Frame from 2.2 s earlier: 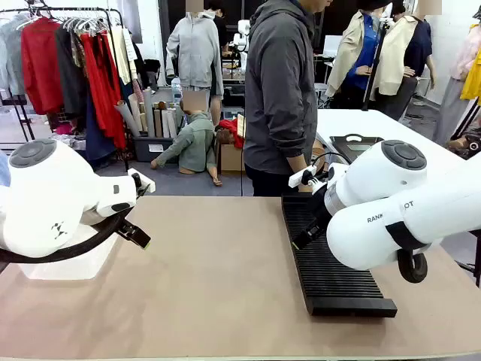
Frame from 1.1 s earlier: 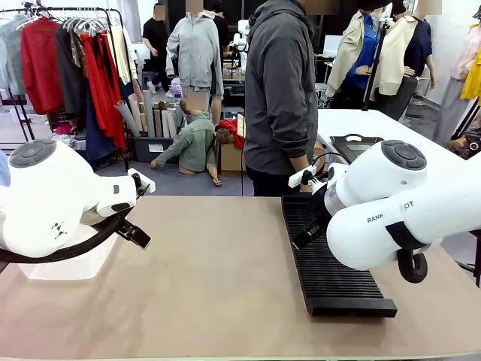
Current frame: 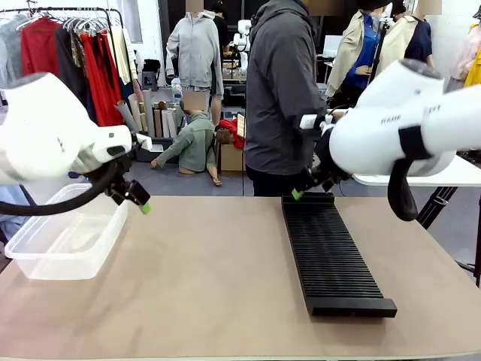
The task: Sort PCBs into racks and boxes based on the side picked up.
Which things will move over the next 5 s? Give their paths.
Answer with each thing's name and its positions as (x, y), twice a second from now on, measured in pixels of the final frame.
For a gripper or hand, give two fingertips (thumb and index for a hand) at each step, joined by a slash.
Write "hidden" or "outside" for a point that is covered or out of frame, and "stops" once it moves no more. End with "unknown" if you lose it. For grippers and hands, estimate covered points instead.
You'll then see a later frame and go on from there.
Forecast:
black tray: hidden (369, 150) (362, 138) (321, 141) (267, 154) (213, 166) (212, 174) (217, 178) (218, 178) (217, 177) (212, 175)
green circuit board: hidden hidden hidden (311, 145) (252, 156) (194, 168) (194, 175) (199, 174) (203, 163) (204, 157) (198, 165)
green circuit board: hidden hidden hidden (323, 137) (279, 151) (234, 165) (234, 174) (239, 178) (240, 178) (239, 177) (234, 174)
hand on the left: outside (390, 154)/(396, 165) (368, 140)/(372, 147) (306, 143)/(307, 151) (257, 150)/(244, 158) (207, 157)/(180, 165) (202, 167)/(179, 172) (199, 164)/(185, 166) (203, 152)/(192, 156) (204, 145)/(194, 151) (198, 152)/(190, 157)
hand on the right: (347, 116)/(353, 117) outside (349, 121)/(353, 117) (330, 128)/(340, 127) (298, 142)/(302, 147) (267, 157)/(264, 167) (267, 166)/(264, 177) (266, 171)/(269, 181) (264, 171)/(271, 182) (263, 170)/(270, 180) (256, 166)/(265, 176)
robot's left gripper: (147, 211)/(123, 202) (137, 170)/(119, 180) (98, 140)/(91, 163) (94, 145)/(92, 168) (92, 145)/(89, 168) (78, 145)/(86, 173) stops
robot's right gripper: (323, 189)/(295, 194) (328, 167)/(302, 154) (370, 160)/(357, 135) (392, 173)/(385, 146) (389, 170)/(380, 144) (401, 174)/(401, 143) (400, 185)/(405, 152) stops

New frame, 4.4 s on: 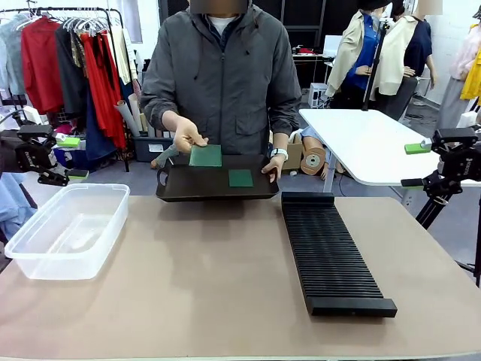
green circuit board: (205, 156) (200, 164) (196, 170) (195, 174) (189, 174) (187, 178) (185, 180) (184, 185) stops
green circuit board: (240, 178) (235, 174) (232, 174) (232, 177) (232, 175) (238, 177) (243, 178) stops
hand on the left: (205, 144)/(195, 150) (199, 150)/(191, 156) (195, 156)/(187, 161) (194, 159)/(185, 165) (189, 159)/(180, 165) (188, 165)/(179, 170) (186, 167)/(177, 172) (185, 171)/(177, 175) stops
hand on the right: (264, 171)/(271, 181) (258, 167)/(266, 177) (254, 166)/(263, 175) (255, 168)/(264, 178) (255, 167)/(263, 177) (261, 169)/(268, 179) (266, 171)/(274, 180) stops
robot's left gripper: (79, 145)/(88, 173) (79, 145)/(88, 173) (92, 150)/(100, 177) (120, 157)/(128, 182) (132, 159)/(141, 184) (152, 163)/(158, 185) (165, 167)/(171, 190) (172, 169)/(177, 191) (179, 174)/(182, 190) (183, 181)/(184, 186) (183, 184)/(183, 185)

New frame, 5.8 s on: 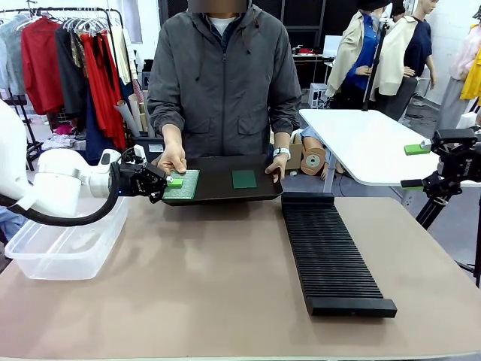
black tray: (222, 179) (219, 178) (215, 175) (212, 173) (211, 175) (211, 174) (214, 172) (218, 171) stops
green circuit board: (181, 184) (181, 184) (181, 184) (181, 184) (178, 182) (156, 175) (130, 178) (111, 187) (91, 197) (83, 210) (84, 221)
green circuit board: (244, 179) (243, 178) (239, 176) (236, 173) (234, 175) (234, 174) (236, 172) (240, 171) (244, 171) stops
hand on the left: (183, 171)/(174, 174) (178, 158)/(178, 163) (168, 166)/(165, 170) (161, 170)/(157, 173) (160, 168)/(156, 173) (160, 164)/(155, 170) (161, 162)/(157, 168) (163, 163)/(162, 171) (166, 164)/(168, 173) stops
hand on the right: (267, 171)/(275, 181) (266, 171)/(274, 180) (262, 169)/(270, 179) (259, 167)/(266, 176) (257, 169)/(265, 178) (256, 168)/(264, 177) (258, 166)/(266, 174) (262, 166)/(270, 174) (267, 166)/(274, 174) (269, 164)/(279, 175) (257, 165)/(272, 174)
robot's left gripper: (183, 184)/(183, 185) (183, 184)/(183, 185) (183, 184)/(183, 185) (183, 184)/(183, 185) (182, 183)/(182, 184) (160, 174)/(160, 174) (118, 177)/(117, 178) (91, 187)/(90, 187) (87, 194)/(86, 195) (84, 210)/(84, 210) (83, 224)/(83, 225)

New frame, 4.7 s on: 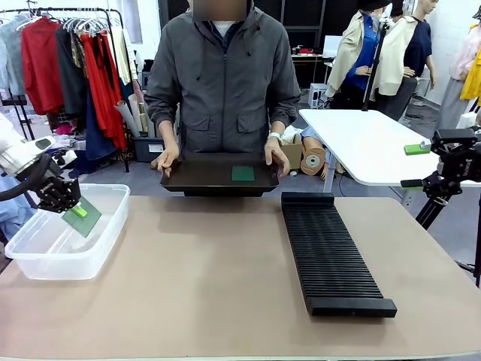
black tray: (220, 173) (219, 174) (219, 175) (220, 175) (219, 175) (218, 175) (218, 175) (218, 175) (217, 175) (213, 175) (209, 175)
green circuit board: (82, 217) (85, 224) (87, 231) (86, 237) (85, 241) stops
green circuit board: (243, 173) (243, 175) (245, 175) (246, 172) (244, 171) (242, 171) (241, 170) (240, 165) (234, 156) (222, 155) (220, 160)
hand on the right: (269, 163)/(281, 175) (249, 166)/(267, 174) (239, 168)/(259, 172) (243, 164)/(258, 169) (244, 159)/(255, 166) (243, 159)/(253, 166) (242, 158)/(251, 164) (240, 154)/(250, 161) (234, 145)/(245, 153) (224, 142)/(235, 152) (221, 146)/(232, 155)
robot's left gripper: (83, 216)/(83, 217) (85, 227)/(85, 228) (92, 229)/(87, 232) (94, 214)/(79, 224) (92, 204)/(68, 216) (93, 207)/(69, 219) (96, 201)/(74, 215) (91, 155)/(86, 180) (82, 140)/(93, 169) stops

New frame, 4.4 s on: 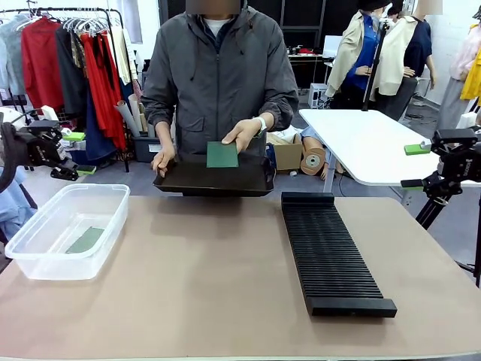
green circuit board: (222, 154) (221, 159) (219, 163) (217, 168) (214, 171) (213, 173) (212, 176) (212, 179) stops
hand on the left: (160, 168)/(163, 177) (157, 168)/(160, 178) (153, 169)/(156, 178) (150, 170)/(153, 179) (150, 171)/(153, 180) (158, 171)/(157, 180) (162, 171)/(159, 180) stops
hand on the right: (224, 141)/(235, 151) (222, 145)/(233, 154) (220, 149)/(230, 157) (218, 152)/(228, 160) (216, 155)/(226, 162) (215, 157)/(225, 165) (214, 160)/(225, 168) (214, 162)/(224, 170) (216, 164)/(225, 171) stops
robot's left gripper: (83, 140)/(94, 168) (84, 139)/(95, 168) (85, 139)/(96, 168) (112, 151)/(120, 176) (147, 158)/(153, 180) (169, 159)/(174, 179) (189, 167)/(194, 188) (203, 167)/(206, 187) (208, 170)/(211, 190) (213, 177)/(215, 187) (215, 181)/(215, 181)

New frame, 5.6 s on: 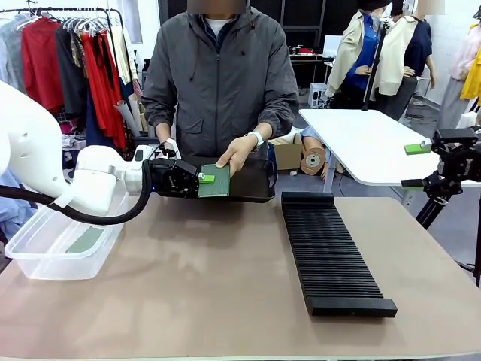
green circuit board: (214, 180) (214, 180) (214, 180) (214, 180) (214, 180) (208, 181) (199, 181) (162, 183) (120, 190) (94, 197) (83, 198)
hand on the left: (163, 171)/(162, 180) (163, 171)/(162, 180) (161, 170)/(159, 179) (158, 169)/(155, 178) (155, 167)/(153, 176) (155, 167)/(153, 176) (155, 168)/(154, 177) (160, 168)/(160, 178) stops
hand on the right: (219, 165)/(228, 173) (222, 163)/(230, 172) (244, 156)/(245, 169) (272, 167)/(272, 180) (268, 168)/(262, 180) (268, 168)/(263, 179) (269, 169)/(264, 180) (275, 171)/(269, 183) stops
robot's left gripper: (215, 181)/(215, 182) (215, 181)/(215, 182) (215, 181)/(215, 182) (215, 181)/(215, 182) (215, 181)/(215, 182) (215, 182)/(215, 182) (205, 182)/(205, 183) (166, 180)/(166, 181) (122, 188)/(122, 189) (91, 196)/(90, 196) (80, 198)/(80, 198)

